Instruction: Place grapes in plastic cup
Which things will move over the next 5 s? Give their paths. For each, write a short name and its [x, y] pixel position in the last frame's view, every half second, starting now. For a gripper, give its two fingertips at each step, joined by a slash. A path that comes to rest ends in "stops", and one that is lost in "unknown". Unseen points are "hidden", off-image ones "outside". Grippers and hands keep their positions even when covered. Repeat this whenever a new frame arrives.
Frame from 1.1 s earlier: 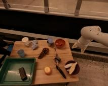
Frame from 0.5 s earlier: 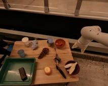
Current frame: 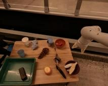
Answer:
robot's right gripper: [73, 48]/[83, 53] [73, 48]/[83, 53] [71, 47]/[81, 52] [61, 46]/[71, 50] [59, 45]/[69, 50] [57, 45]/[66, 49] [46, 45]/[55, 48] [36, 48]/[46, 49] [39, 47]/[47, 49] [40, 47]/[49, 49] [41, 47]/[49, 50]

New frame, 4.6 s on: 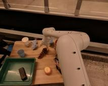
bunch of dark red grapes: [44, 53] [43, 53] [43, 53] [41, 53] [39, 51] [35, 50] [31, 49] [27, 47] [22, 45] [18, 45] [18, 47]
robot's right gripper: [40, 47]/[49, 49] [42, 48]/[50, 51] [43, 50]/[48, 52] [44, 50]/[45, 50] [41, 49]/[41, 49] [34, 45]/[35, 45] [29, 44]/[30, 44] [29, 44]/[29, 44] [23, 40]/[23, 40] [19, 40]/[19, 40] [17, 42]/[21, 42]

